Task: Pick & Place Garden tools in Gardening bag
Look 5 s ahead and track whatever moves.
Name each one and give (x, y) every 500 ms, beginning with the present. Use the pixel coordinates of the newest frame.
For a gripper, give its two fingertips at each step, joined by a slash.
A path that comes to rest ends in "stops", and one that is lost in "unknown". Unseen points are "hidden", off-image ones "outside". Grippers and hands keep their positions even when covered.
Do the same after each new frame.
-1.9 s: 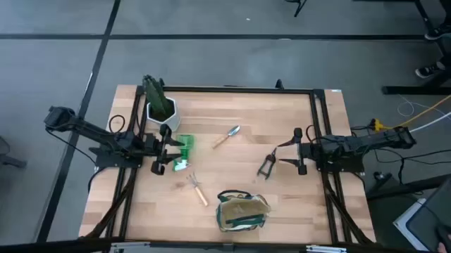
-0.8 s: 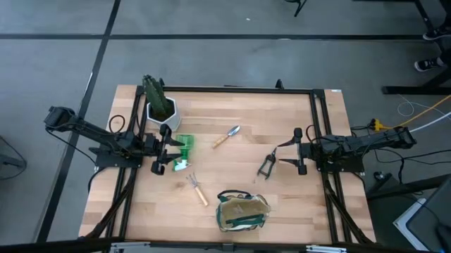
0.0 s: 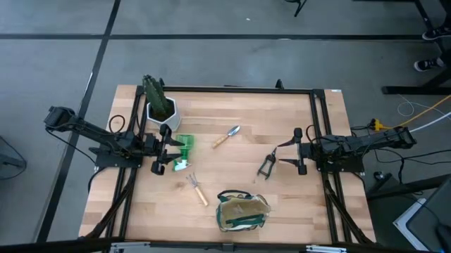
robot's right gripper: (279, 159)/(278, 146) (279, 159)/(278, 146) (280, 160)/(278, 147) (281, 158)/(279, 145) (278, 160)/(275, 146) (275, 171)/(270, 158) (272, 168)/(269, 155) (272, 168)/(269, 155) (270, 172)/(266, 159) (271, 174)/(266, 162) (275, 174)/(270, 163)

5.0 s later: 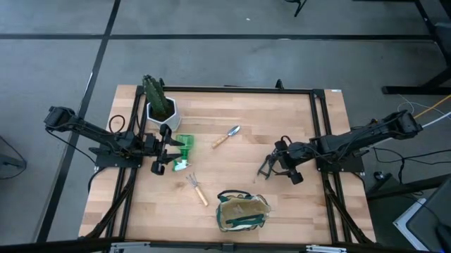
dark green pruning shears: (267, 164) (267, 164) (269, 166) (271, 166) (272, 165) (272, 165) (270, 164) (267, 162) (261, 159) (254, 164) (250, 180)
robot's right gripper: (275, 174)/(270, 163) (273, 176)/(268, 165) (271, 176)/(267, 168) (269, 172)/(268, 169) (268, 171)/(268, 169) (267, 171)/(266, 169) (265, 172)/(265, 170) (263, 169)/(263, 168) (259, 165)/(259, 163) (252, 168)/(252, 166) (248, 188)/(247, 185)

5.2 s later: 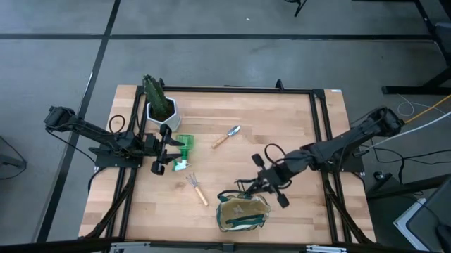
dark green pruning shears: (249, 186) (247, 209) (241, 215) (239, 214) (240, 213) (240, 210) (244, 212) (255, 208) (246, 200) (239, 194) (241, 196)
robot's right gripper: (248, 196)/(246, 194) (246, 220)/(245, 218) (237, 223)/(236, 221) (236, 221)/(235, 219) (238, 219)/(237, 217) (237, 217)/(236, 214) (241, 220)/(240, 218) (260, 218)/(257, 216) (251, 213)/(249, 211) (235, 199)/(234, 196) (233, 194)/(233, 191)

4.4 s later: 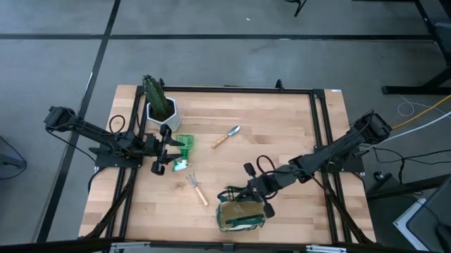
dark green pruning shears: (239, 193) (240, 196) (242, 198) (242, 207) (241, 211) (242, 210) (242, 209) (238, 212) stops
robot's right gripper: (236, 201)/(235, 198) (234, 196)/(233, 193) (235, 198)/(235, 196) (239, 215)/(238, 212) (236, 218)/(235, 215) (238, 216)/(238, 213) (238, 216)/(237, 213) (239, 218)/(237, 211) (243, 230)/(239, 223) (236, 211)/(234, 204) (237, 199)/(235, 189)

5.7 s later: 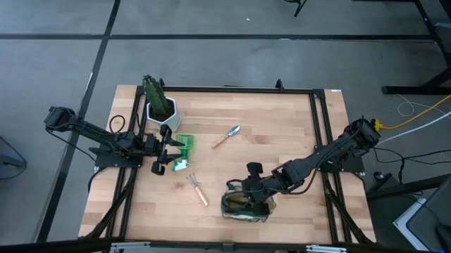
green and beige gardening bag: (248, 202) (248, 202) (261, 174) (263, 144) (263, 124) (262, 120) (260, 118) (257, 120) (257, 119) (258, 116) (259, 113)
robot's right gripper: (244, 196)/(243, 189) (245, 186)/(245, 186) (252, 158)/(252, 158) (255, 127)/(255, 127) (260, 115)/(260, 115) (261, 106)/(261, 106) (259, 105)/(259, 105) (259, 107)/(260, 107) (259, 107)/(259, 107) (257, 108)/(258, 103) (251, 116)/(253, 108)

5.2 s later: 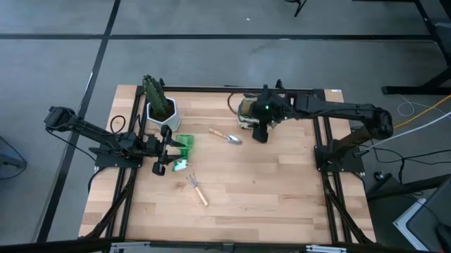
robot's right gripper: (248, 127)/(250, 119) (243, 155)/(243, 146) (237, 169)/(237, 160) (229, 170)/(229, 161) (225, 160)/(226, 151) (222, 144)/(223, 137) (222, 141)/(223, 133) (222, 141)/(222, 133) (223, 144)/(220, 136) (222, 141)/(221, 134) (223, 140)/(223, 132)

